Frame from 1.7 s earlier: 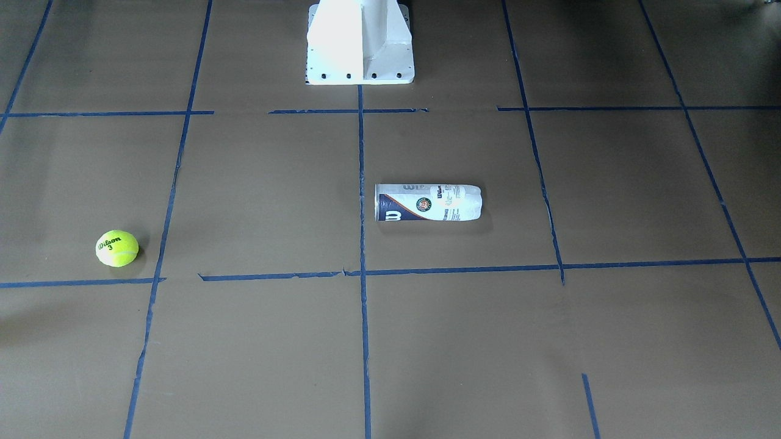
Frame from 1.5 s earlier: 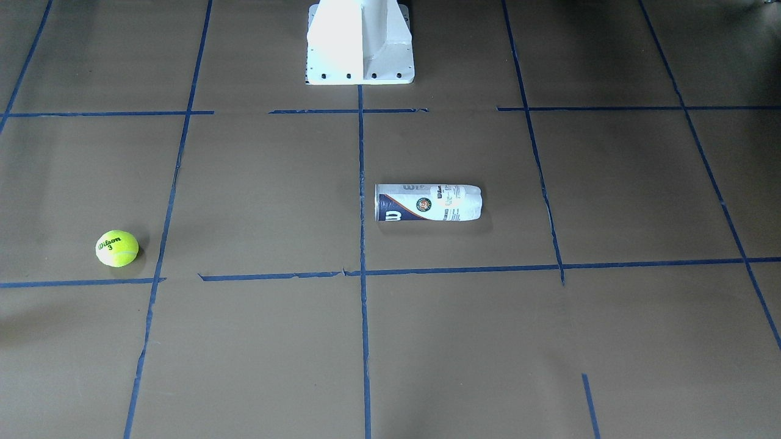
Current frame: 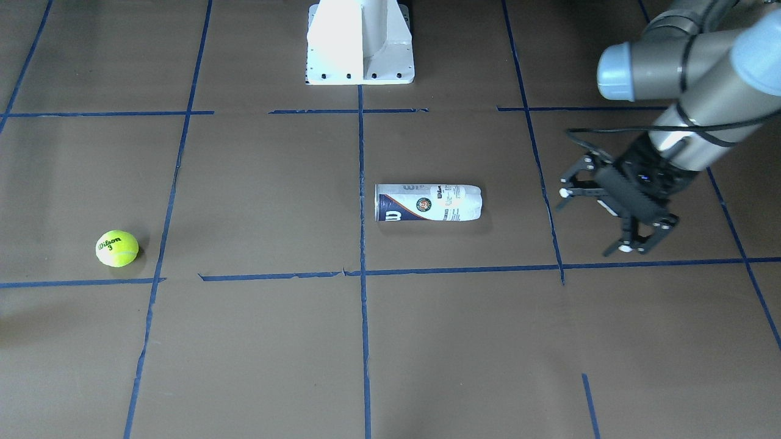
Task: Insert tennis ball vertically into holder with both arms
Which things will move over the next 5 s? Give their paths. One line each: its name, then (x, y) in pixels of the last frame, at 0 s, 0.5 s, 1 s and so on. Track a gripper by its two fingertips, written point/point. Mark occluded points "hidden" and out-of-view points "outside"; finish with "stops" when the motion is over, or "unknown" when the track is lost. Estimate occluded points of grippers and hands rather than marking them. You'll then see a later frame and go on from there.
white tennis ball can: (428, 202) (428, 202) (428, 202) (428, 202) (428, 202) (428, 202) (428, 203) (428, 203) (427, 204) (406, 196) (384, 187)
robot's left gripper: (610, 252)/(565, 212) (482, 230)/(451, 192) (412, 200)/(395, 163) (400, 201)/(392, 165) (398, 203)/(392, 169) (397, 217)/(392, 184) (397, 222)/(391, 190) (396, 225)/(391, 193) (393, 225)/(389, 200) (378, 221)/(373, 194) (346, 202)/(335, 171)

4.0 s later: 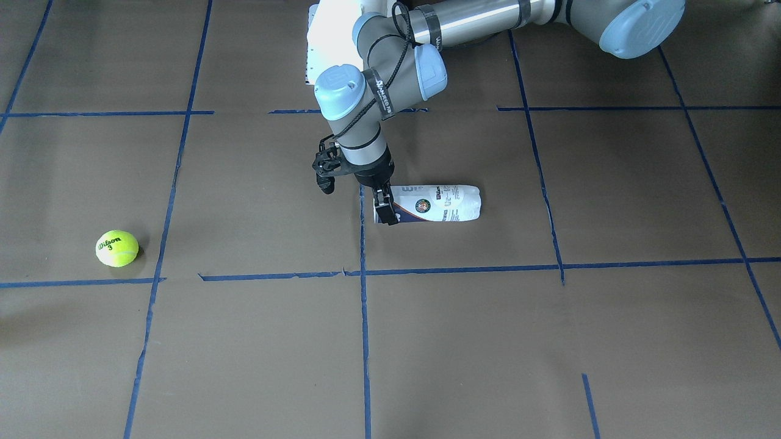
white tennis ball can: (427, 204) (405, 195) (383, 187) (371, 182) (362, 178) (354, 174) (354, 179) (355, 183) (359, 185) stops
robot's left gripper: (393, 225)/(388, 200) (377, 220)/(371, 193) (344, 202)/(334, 170) (323, 194)/(309, 160) (344, 177)/(329, 142) (347, 180)/(333, 146) (349, 191)/(333, 159) (354, 196)/(336, 162) (360, 200)/(339, 162) stops
robot's right gripper: outside outside outside outside outside outside outside outside outside outside (56, 224)/(1, 240)

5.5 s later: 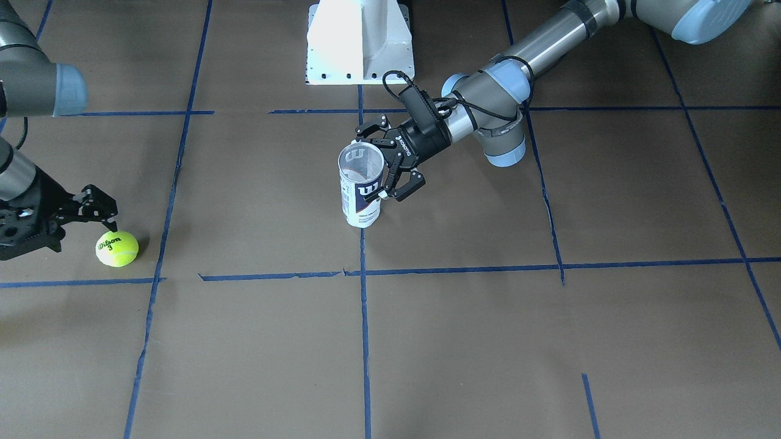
yellow tennis ball: (117, 249) (117, 249) (119, 249) (124, 250) (148, 235) (211, 182) (262, 158) (306, 150) (340, 145) (352, 149) hidden
robot's right gripper: (116, 229)/(65, 247) (132, 231)/(84, 248) (140, 236)/(94, 252) (140, 243)/(107, 254) (161, 239)/(127, 251) (235, 181)/(199, 189) (296, 137)/(258, 144) (349, 140)/(309, 143) (364, 145)/(326, 147) (377, 149)/(339, 150) (385, 146)/(331, 147)

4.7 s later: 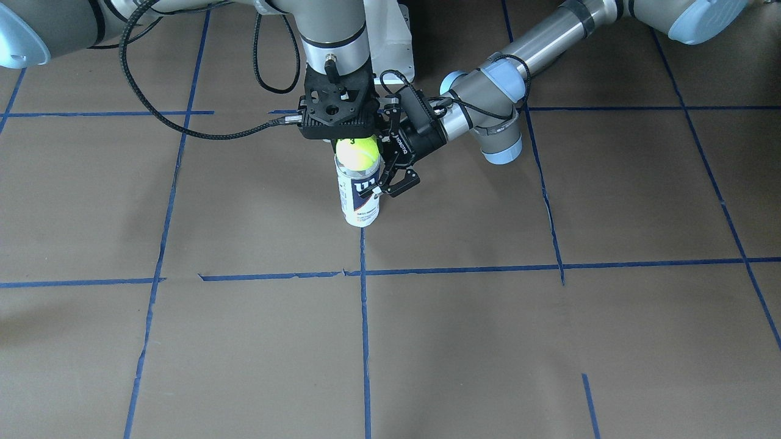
robot's right gripper: (378, 149)/(339, 149) (384, 146)/(331, 147) (371, 152)/(316, 155) (253, 204)/(193, 213) (94, 253)/(26, 272) outside outside outside outside outside outside

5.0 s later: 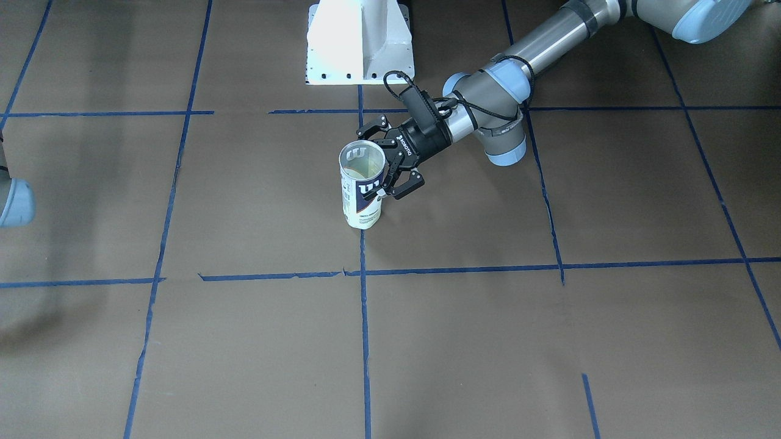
yellow tennis ball: hidden hidden (82, 290) (181, 230) (280, 169) (331, 153) (357, 162) (361, 165) (365, 167) (366, 180) (366, 190)
robot's right gripper: outside (19, 331)/outside (123, 266)/(85, 274) (251, 174)/(213, 177) (321, 144)/(283, 146) (359, 152)/(322, 152) (378, 158)/(340, 158) (381, 153)/(344, 153) (387, 150)/(337, 149) (390, 147)/(335, 147) (350, 154)/(295, 158)

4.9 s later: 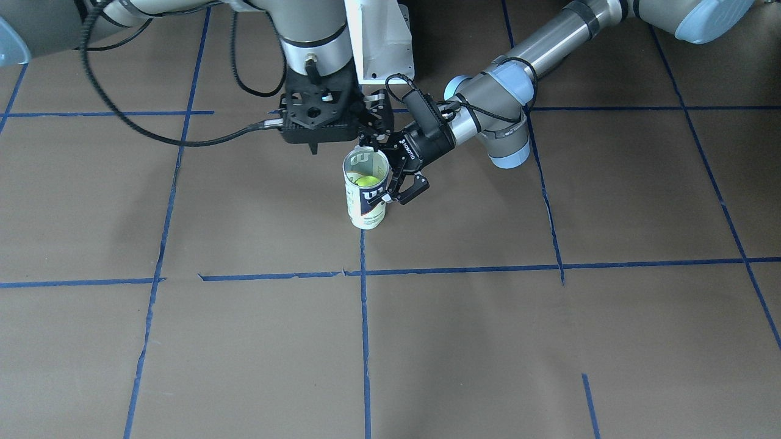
robot's left gripper: (367, 204)/(346, 168) (364, 189)/(341, 148) (379, 199)/(349, 156) (439, 259)/(397, 219) (551, 295)/(495, 259) (669, 303)/(603, 276) (771, 266)/(704, 251) outside outside outside outside
robot's right gripper: (369, 149)/(313, 152) (304, 172)/(247, 179) (218, 202)/(156, 214) (61, 221)/outside outside outside outside stops

